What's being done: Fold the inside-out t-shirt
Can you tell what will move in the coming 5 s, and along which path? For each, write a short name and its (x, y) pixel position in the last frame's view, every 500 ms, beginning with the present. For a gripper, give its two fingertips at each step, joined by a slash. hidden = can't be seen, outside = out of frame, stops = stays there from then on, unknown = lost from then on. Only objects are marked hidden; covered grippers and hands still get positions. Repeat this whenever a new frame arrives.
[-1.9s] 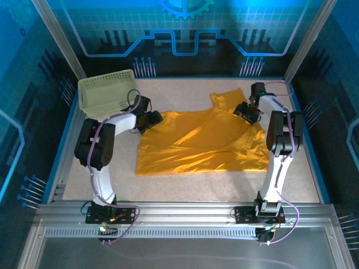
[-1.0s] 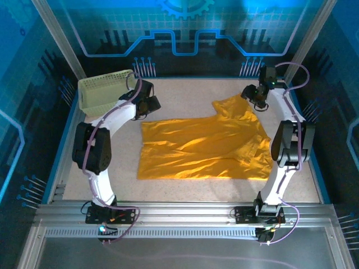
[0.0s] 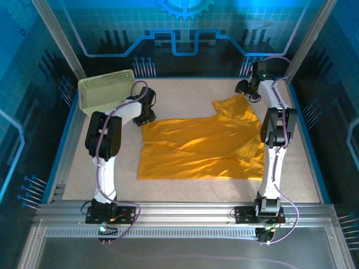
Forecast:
yellow t-shirt: (208, 145) (208, 145) (208, 145) (209, 144) (209, 142) (210, 142) (209, 148) (208, 154) stops
robot's left gripper: (141, 122)/(148, 120) (145, 122)/(147, 121) (146, 121)/(147, 120) (146, 121)/(147, 121) (144, 119)/(144, 119) (140, 116)/(140, 116) (138, 120)/(138, 120) (139, 131)/(139, 131) (139, 143)/(140, 143) (138, 151)/(139, 151) (128, 148)/(138, 143)
robot's right gripper: (238, 91)/(248, 95) (237, 90)/(246, 93) (237, 95)/(241, 96) (240, 95)/(240, 95) (247, 81)/(248, 81) (251, 82)/(251, 82) (262, 97)/(262, 97) (270, 127)/(270, 127) (272, 150)/(272, 151) (273, 161)/(273, 161) (277, 149)/(283, 159)

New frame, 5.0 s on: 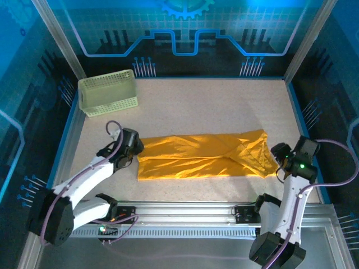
yellow t-shirt: (206, 156) (206, 156) (203, 154) (202, 154) (202, 153) (201, 153) (201, 151) (197, 150) stops
robot's left gripper: (128, 149)/(138, 144) (154, 139)/(164, 135) (147, 143)/(157, 137) (146, 140)/(159, 134) (143, 149)/(156, 141) (137, 148)/(153, 140) (140, 143)/(154, 133) (133, 141)/(147, 131) (133, 141)/(147, 131) (132, 141)/(147, 131) (138, 143)/(153, 134)
robot's right gripper: (277, 149)/(283, 159) (245, 132)/(253, 139) (250, 135)/(257, 142) (240, 127)/(248, 132) (246, 126)/(253, 133) (252, 129)/(266, 139) (247, 147)/(263, 157) (246, 145)/(263, 153) (243, 146)/(257, 152) (244, 147)/(246, 147) (253, 143)/(254, 143)

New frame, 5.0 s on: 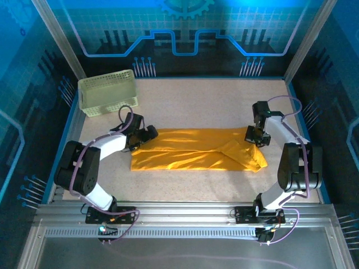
yellow t-shirt: (197, 149) (208, 147) (219, 144) (218, 147) (214, 150) (209, 153) (204, 154) (201, 154) stops
robot's left gripper: (138, 143)/(153, 134) (140, 145)/(157, 139) (156, 153)/(171, 151) (176, 157)/(191, 155) (167, 158)/(178, 155) (168, 158)/(175, 156) (168, 158)/(174, 156) (168, 158)/(174, 156) (167, 159)/(174, 156) (148, 161)/(157, 156) (147, 156)/(157, 151)
robot's right gripper: (254, 143)/(254, 143) (264, 129)/(265, 129) (264, 122)/(265, 122) (265, 111)/(266, 111) (227, 123)/(227, 123) (207, 138)/(208, 137) (198, 136)/(198, 135) (183, 140)/(184, 139) (179, 142)/(183, 142) (185, 143)/(195, 141) (184, 147)/(196, 145)

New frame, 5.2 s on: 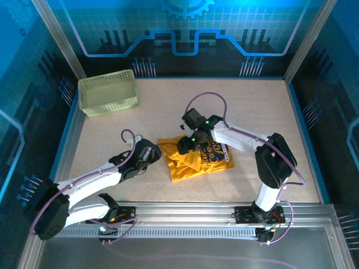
yellow t-shirt: (199, 155) (199, 155) (199, 155) (199, 154) (199, 154) (198, 154) (197, 155) (197, 155) (203, 150) stops
robot's left gripper: (146, 156)/(156, 150) (136, 152)/(146, 145) (156, 156)/(165, 152) (170, 167)/(179, 166) (161, 166)/(170, 165) (179, 170)/(187, 170) (167, 173)/(176, 173) (166, 165)/(174, 162) (184, 128)/(191, 127) (174, 120)/(188, 119) (172, 133)/(182, 131)
robot's right gripper: (182, 151)/(193, 148) (168, 177)/(178, 170) (190, 141)/(201, 136) (205, 132)/(214, 132) (213, 131)/(223, 132) (209, 135)/(219, 136) (218, 135)/(229, 137) (208, 142)/(217, 143) (209, 166)/(220, 168) (212, 136)/(224, 138) (218, 129)/(228, 130)

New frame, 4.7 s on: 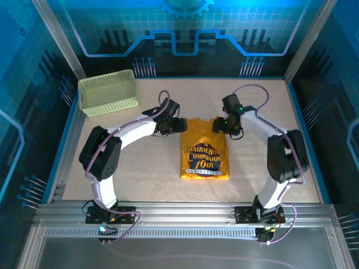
yellow t-shirt: (205, 149) (205, 149) (205, 149) (205, 150) (205, 150) (205, 150) (205, 150) (204, 150) (204, 150) (199, 140) (197, 103)
robot's left gripper: (171, 129)/(183, 127) (175, 132)/(183, 129) (175, 131)/(182, 129) (176, 131)/(181, 129) (180, 128)/(187, 126) (184, 130)/(190, 128) (184, 130)/(190, 128) (184, 132)/(190, 130) (188, 129)/(188, 129) (182, 117)/(182, 117) (178, 90)/(178, 90)
robot's right gripper: (216, 130)/(228, 131) (219, 139)/(229, 140) (223, 144)/(233, 145) (230, 148)/(237, 149) (221, 130)/(231, 133) (219, 128)/(227, 130) (221, 128)/(222, 129) (221, 128)/(222, 129) (222, 129)/(222, 129) (218, 115)/(219, 115) (215, 81)/(215, 82)

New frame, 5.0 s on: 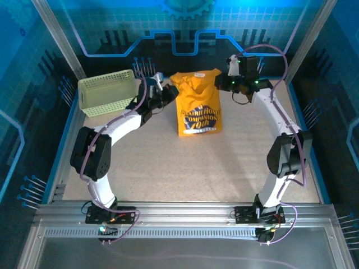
yellow t-shirt: (197, 103) (197, 117) (197, 132) (196, 141) (194, 140) stops
robot's left gripper: (178, 90)/(178, 90) (176, 73)/(176, 73) (186, 121)/(186, 120) (183, 157)/(183, 157) (175, 144)/(176, 144) (172, 143)/(172, 143) (164, 142)/(171, 138) (168, 133)/(178, 130) (170, 130)/(180, 127) (154, 127)/(167, 124) (144, 131)/(158, 126)
robot's right gripper: (215, 82)/(215, 82) (215, 70)/(215, 70) (214, 117)/(214, 117) (220, 141)/(220, 141) (210, 122)/(210, 122) (208, 125)/(209, 125) (208, 122)/(216, 122) (199, 122)/(208, 122) (202, 128)/(212, 128) (191, 136)/(206, 130) (193, 142)/(208, 137)

